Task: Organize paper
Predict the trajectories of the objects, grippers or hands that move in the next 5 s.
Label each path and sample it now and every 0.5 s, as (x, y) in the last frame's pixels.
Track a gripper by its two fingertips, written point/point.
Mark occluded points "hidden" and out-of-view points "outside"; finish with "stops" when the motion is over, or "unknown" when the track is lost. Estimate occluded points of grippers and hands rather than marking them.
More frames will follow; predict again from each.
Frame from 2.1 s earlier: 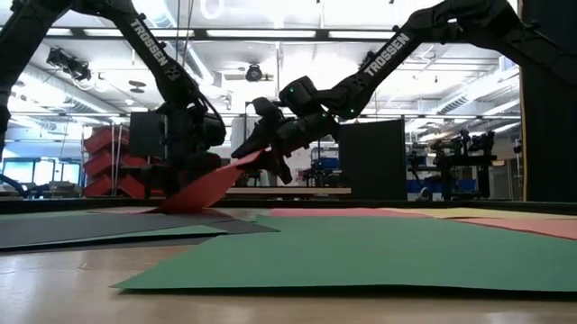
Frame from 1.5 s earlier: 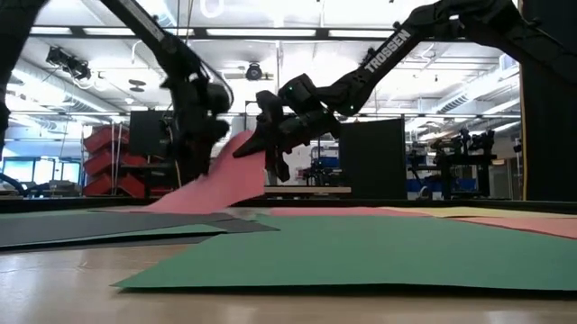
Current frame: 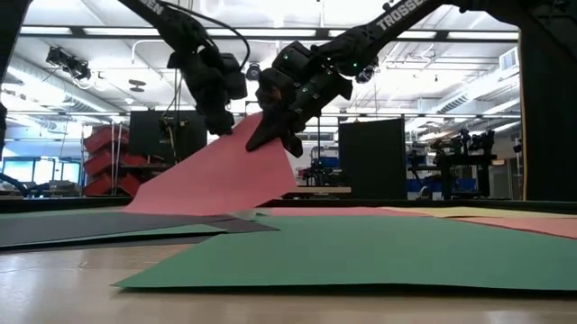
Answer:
red paper sheet: (221, 175) (223, 168) (226, 161) (235, 154) (253, 146) (272, 138) (297, 139) (313, 143) (321, 146) (328, 160) (330, 177)
robot's left gripper: (232, 143)/(229, 134) (217, 153)/(214, 141) (213, 154)/(210, 147) (214, 139)/(214, 139) (238, 100)/(238, 100) (264, 93)/(264, 93) (277, 126)/(277, 126) (289, 135)/(289, 135) (291, 149)/(291, 149) (292, 156)/(292, 156) (294, 158)/(294, 158)
robot's right gripper: (247, 147)/(247, 147) (248, 146)/(248, 146) (247, 126)/(247, 126) (257, 114)/(257, 114) (271, 85)/(271, 85) (288, 89)/(288, 89) (305, 99)/(305, 99) (312, 103)/(312, 103) (308, 102)/(308, 102) (309, 100)/(310, 100) (327, 43)/(330, 45)

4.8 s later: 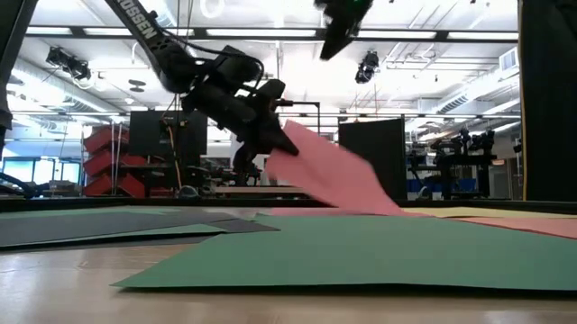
red paper sheet: (332, 173) (325, 185) (326, 189) (337, 197) (339, 203) (340, 203) (343, 202) (345, 201) (344, 204) (338, 205) (326, 206)
robot's left gripper: (298, 155)/(298, 155) (292, 164)/(292, 164) (296, 167)/(296, 167) (307, 175)/(307, 175) (292, 181)/(292, 181) (291, 183)/(291, 183) (301, 182)/(301, 182) (301, 184)/(301, 184) (298, 187)/(298, 187) (299, 193)/(299, 193) (296, 194)/(296, 194)
robot's right gripper: (321, 59)/(324, 60) (315, 28)/(316, 36) (344, 59)/(345, 64) (373, 80)/(374, 85) (374, 89)/(375, 93) (375, 93)/(376, 96) (376, 95)/(378, 98) (375, 171)/(377, 172) (383, 185)/(384, 185) (398, 192)/(398, 192) (387, 186)/(387, 186)

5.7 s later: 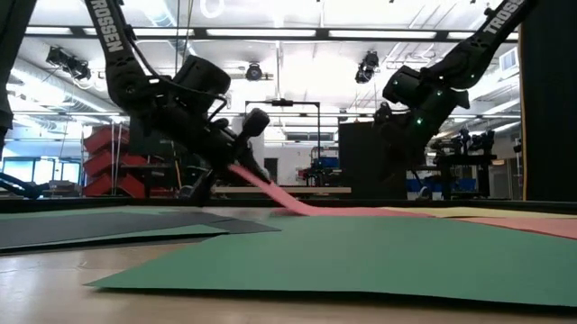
red paper sheet: (343, 212) (343, 212) (339, 212) (334, 212) (329, 212) (326, 212) stops
robot's left gripper: (270, 185)/(270, 185) (270, 177)/(270, 177) (266, 177)/(266, 177) (264, 181)/(264, 181) (261, 183)/(261, 182) (258, 184)/(258, 184) (259, 182)/(259, 182) (259, 182)/(259, 182) (265, 178)/(265, 178) (266, 179)/(266, 179) (279, 192)/(279, 192)
robot's right gripper: (376, 181)/(376, 181) (378, 197)/(378, 197) (390, 206)/(390, 206) (381, 221)/(381, 221) (369, 204)/(369, 204) (397, 192)/(397, 192) (377, 189)/(377, 189) (394, 196)/(394, 196) (401, 210)/(401, 210) (395, 209)/(395, 209) (395, 208)/(395, 208)

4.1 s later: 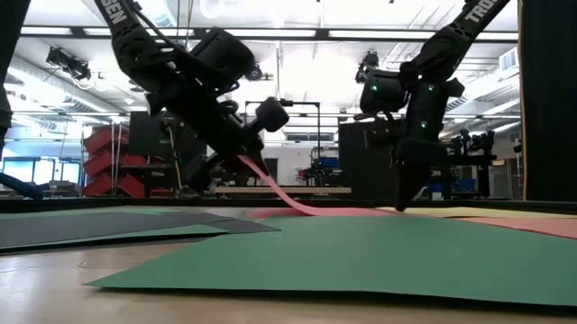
red paper sheet: (308, 208) (312, 209) (315, 209) (314, 208) (319, 210) (322, 210) (317, 210) (314, 209) (313, 210) (307, 209) (304, 208)
robot's left gripper: (268, 175)/(268, 175) (267, 179)/(267, 179) (278, 193)/(278, 193) (276, 190)/(276, 190) (275, 189)/(275, 189) (284, 196)/(284, 196) stops
robot's right gripper: (398, 210)/(398, 210) (394, 208)/(394, 208) (395, 208)/(395, 208) (395, 208)/(395, 208) (394, 208)/(394, 208) (395, 208)/(395, 208) (395, 209)/(395, 209) (390, 207)/(390, 207) (386, 206)/(386, 206) (378, 219)/(378, 219) (380, 229)/(380, 229)

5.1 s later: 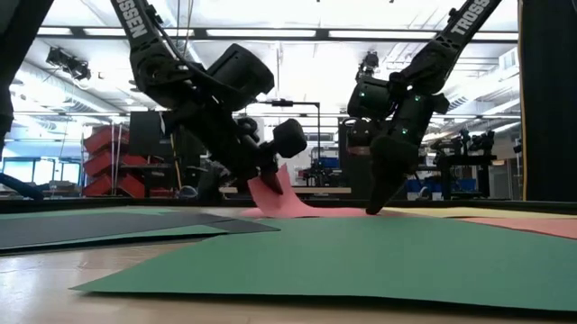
red paper sheet: (304, 208) (307, 203) (307, 208) (307, 212) (314, 212) (321, 212) stops
robot's left gripper: (281, 193)/(282, 193) (254, 141)/(264, 137) (234, 140)/(245, 136) (234, 149)/(244, 147) (224, 194)/(234, 194) (226, 195)/(231, 195) (231, 191)/(236, 191) (242, 205)/(245, 205) (247, 207)/(247, 207) (246, 207)/(246, 207) (248, 214)/(248, 214)
robot's right gripper: (380, 229)/(380, 229) (381, 229)/(381, 229) (381, 229)/(381, 229) (387, 229)/(387, 229) (389, 226)/(389, 226) (387, 213)/(387, 213) (380, 206)/(380, 206) (383, 193)/(383, 193) (379, 182)/(379, 182) (376, 197)/(376, 197) (377, 212)/(377, 212)

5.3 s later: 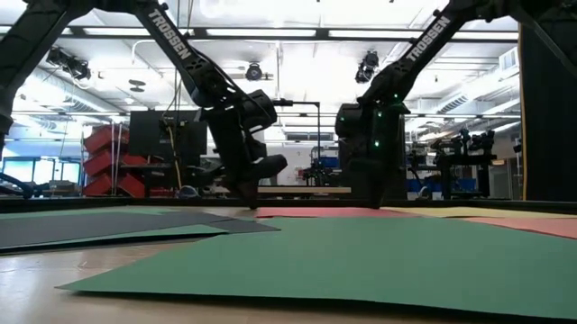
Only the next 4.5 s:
robot's left gripper: (255, 213)/(255, 213) (258, 212)/(258, 212) (256, 212)/(256, 212) (243, 191)/(243, 191) (254, 137)/(254, 137) (264, 127)/(264, 127) (259, 132)/(259, 132) (243, 106)/(243, 106) (238, 107)/(238, 107) (237, 117)/(237, 117)
robot's right gripper: (373, 212)/(373, 212) (369, 210)/(369, 210) (376, 201)/(376, 201) (361, 189)/(361, 189) (315, 175)/(315, 175) (301, 182)/(301, 182) (312, 190)/(312, 190) (327, 187)/(327, 187) (341, 197)/(341, 197) (359, 211)/(359, 211)

